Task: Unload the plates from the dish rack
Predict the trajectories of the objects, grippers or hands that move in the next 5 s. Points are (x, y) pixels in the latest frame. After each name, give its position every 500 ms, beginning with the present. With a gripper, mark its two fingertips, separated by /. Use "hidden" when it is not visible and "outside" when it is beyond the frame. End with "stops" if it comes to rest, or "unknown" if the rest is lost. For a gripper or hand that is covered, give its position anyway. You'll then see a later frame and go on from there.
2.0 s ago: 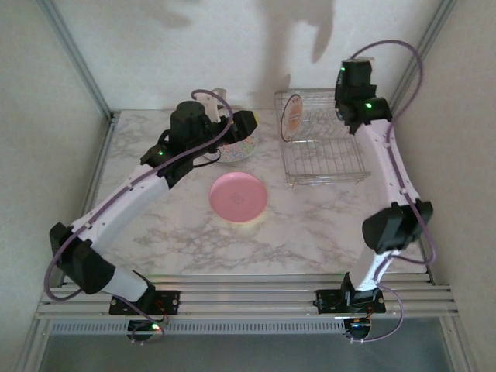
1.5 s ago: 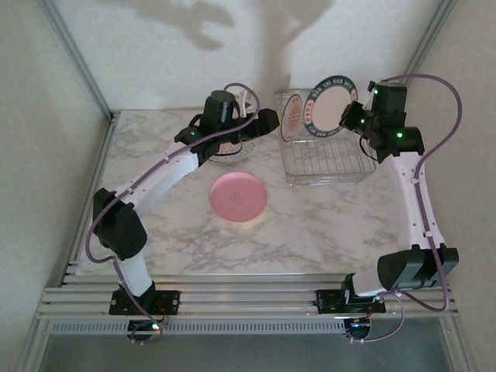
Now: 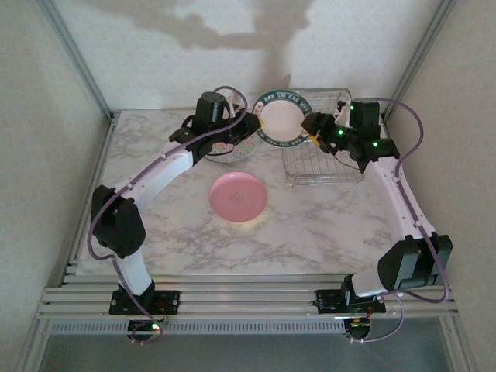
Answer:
white plate with dark green lettered rim: (283, 118) (245, 150) (233, 198) (235, 197) stops
robot's left gripper: (261, 124)/(262, 124) (224, 155)/(225, 154) (213, 200)/(214, 200) (215, 201)/(216, 200) (219, 197)/(219, 197) (216, 194)/(221, 191) (214, 196)/(220, 192) (210, 194)/(220, 189) (207, 175)/(223, 168) (197, 124)/(210, 115) (184, 127)/(195, 118)
robot's right gripper: (302, 125)/(309, 135) (280, 145)/(296, 142) (271, 169)/(286, 161) (271, 169)/(286, 161) (268, 171)/(283, 162) (268, 170)/(283, 162) (268, 169)/(285, 161) (272, 163)/(291, 156) (296, 116)/(318, 116) (298, 105)/(311, 107) (297, 108)/(307, 109)

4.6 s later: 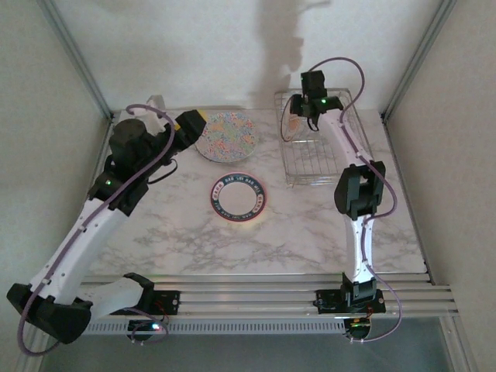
white plate with orange sunburst: (291, 117) (291, 117) (291, 117) hidden hidden hidden hidden (283, 120) (278, 121) (273, 123) (252, 148)
robot's left gripper: (192, 123)/(204, 114) (182, 128)/(193, 119) (180, 129)/(191, 120) (180, 130)/(191, 120) (181, 130)/(193, 120) (195, 131)/(207, 122) (231, 128)/(243, 119) (246, 135)/(256, 126) (251, 129)/(255, 125) (252, 127)/(252, 127) (230, 150)/(231, 149)
robot's right gripper: (297, 105)/(309, 106) (297, 109)/(306, 110) (297, 113)/(301, 113) (299, 112)/(300, 112) (297, 105)/(298, 104) (315, 76)/(317, 76) (324, 107)/(326, 108) (298, 120)/(299, 121) (291, 124)/(292, 125) (288, 126)/(291, 130) (290, 141)/(304, 145)

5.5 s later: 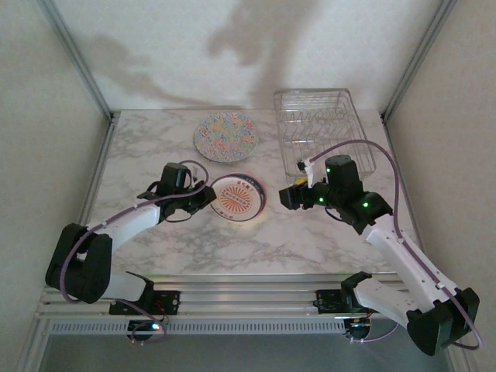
robot's left gripper: (215, 197)/(216, 196) (214, 195)/(215, 195) (215, 197)/(216, 197) (216, 194)/(219, 191) (213, 194)/(222, 190) (213, 194)/(222, 190) (205, 193)/(216, 189) (155, 166)/(175, 147) (121, 203)/(146, 186) (120, 187)/(145, 175) (124, 185)/(149, 174)
robot's right gripper: (280, 192)/(296, 184) (279, 194)/(294, 185) (277, 192)/(292, 184) (275, 192)/(290, 184) (274, 191)/(289, 183) (273, 189)/(288, 181) (274, 186)/(290, 178) (334, 167)/(365, 175) (334, 209)/(362, 215) (327, 184)/(353, 187) (326, 179)/(352, 182)

